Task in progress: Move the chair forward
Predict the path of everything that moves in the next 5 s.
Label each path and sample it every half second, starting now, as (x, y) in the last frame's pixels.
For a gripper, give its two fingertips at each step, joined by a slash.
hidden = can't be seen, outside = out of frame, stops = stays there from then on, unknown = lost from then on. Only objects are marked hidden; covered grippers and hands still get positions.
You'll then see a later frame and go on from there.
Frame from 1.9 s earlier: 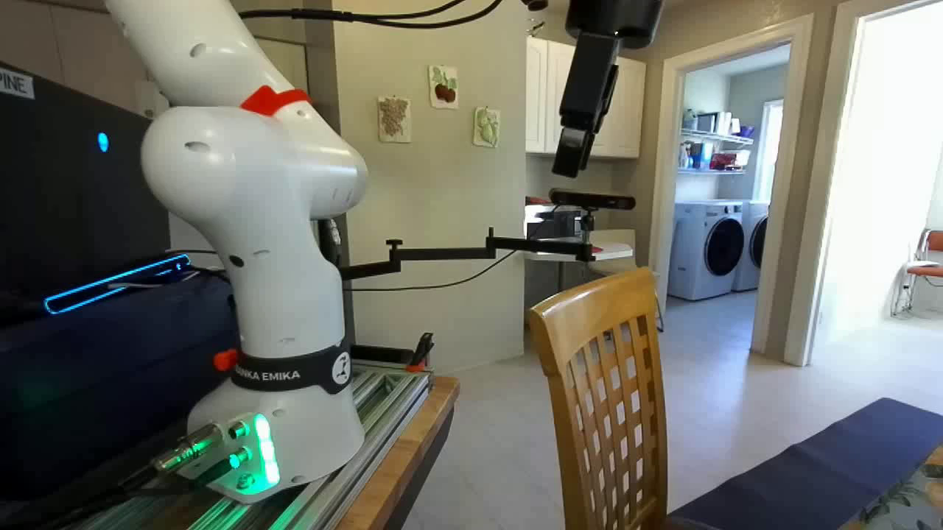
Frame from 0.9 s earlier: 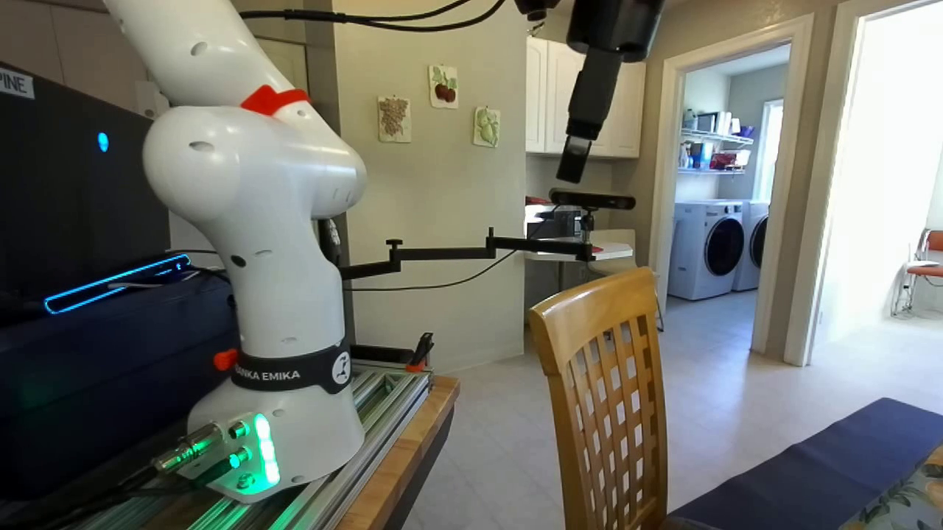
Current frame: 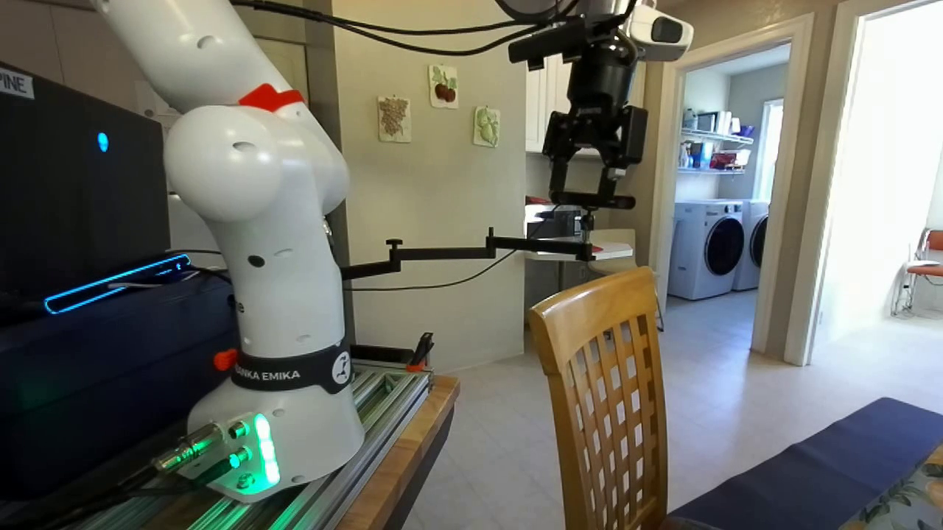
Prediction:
gripper: (605, 200)/(559, 192) (586, 212)/(535, 200) (586, 212)/(535, 200) (594, 214)/(543, 204) (601, 235)/(553, 223) (602, 251)/(556, 239) (605, 262)/(559, 251) (611, 271)/(563, 264) (614, 279)/(565, 274) (600, 289)/(553, 283) (608, 288)/(561, 285)

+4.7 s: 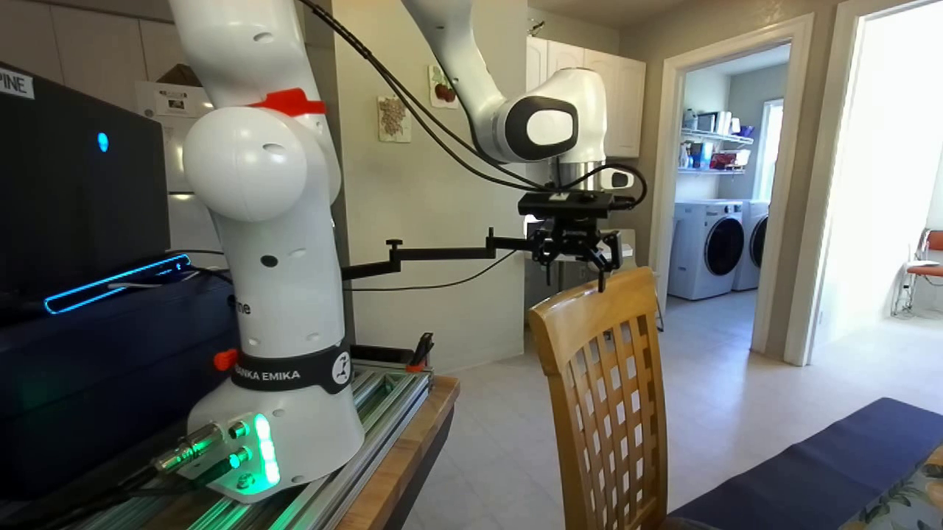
wooden lattice-back chair: (609, 409) (609, 409) (609, 409) (612, 409) (614, 409) (624, 407) (645, 405) (666, 403) (680, 402) (694, 402) (720, 404)
gripper: (601, 290)/(553, 285) (614, 288)/(566, 286) (607, 297)/(578, 296) (600, 299)/(583, 298) (602, 299)/(585, 298) (614, 296)/(598, 295) (638, 291)/(621, 290) (664, 287)/(646, 285) (674, 285)/(656, 283) (692, 282)/(674, 281) (719, 286)/(700, 285)

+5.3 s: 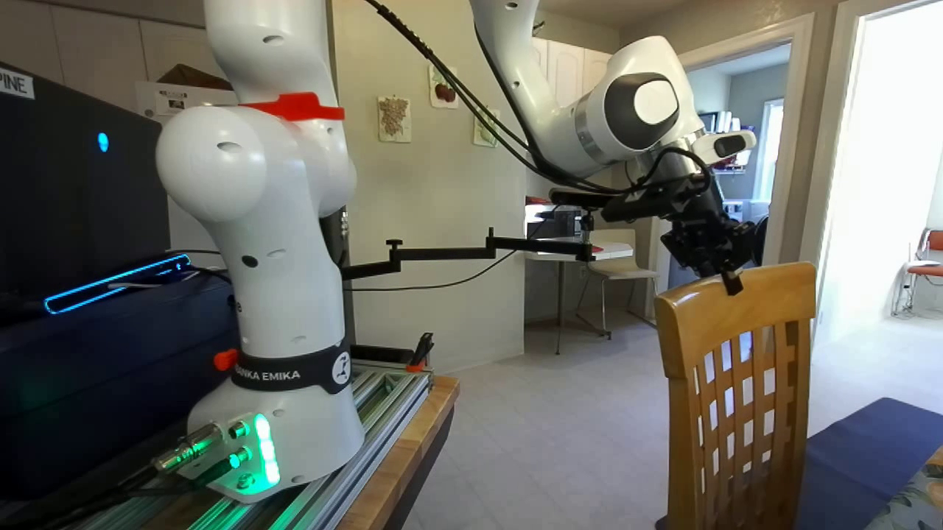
wooden lattice-back chair: (737, 408) (757, 411) (749, 412) (738, 413) (728, 414) (726, 415) (718, 416) (716, 417) (728, 419) (760, 423) (787, 426)
gripper: (736, 292)/(716, 291) (756, 293)/(736, 292) (784, 289)/(762, 289) (772, 292)/(751, 290) (721, 302)/(703, 297) (718, 303)/(700, 298) (716, 304)/(698, 299) (705, 306)/(688, 302) (715, 304)/(698, 302) (748, 307)/(730, 305) (782, 313)/(763, 311)

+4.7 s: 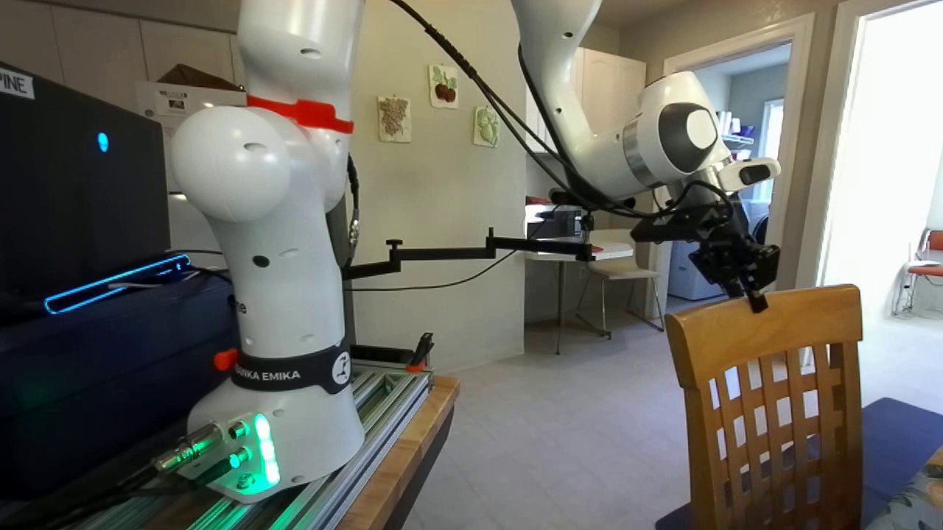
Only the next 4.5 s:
wooden lattice-back chair: (771, 424) (795, 426) (820, 429) stops
gripper: (761, 309)/(743, 307) (790, 314)/(771, 311) (816, 318)/(795, 315) (834, 321)/(800, 317) (852, 319)/(797, 310) (846, 283)/(797, 276) (804, 263)/(763, 260) (758, 258)/(728, 260) stops

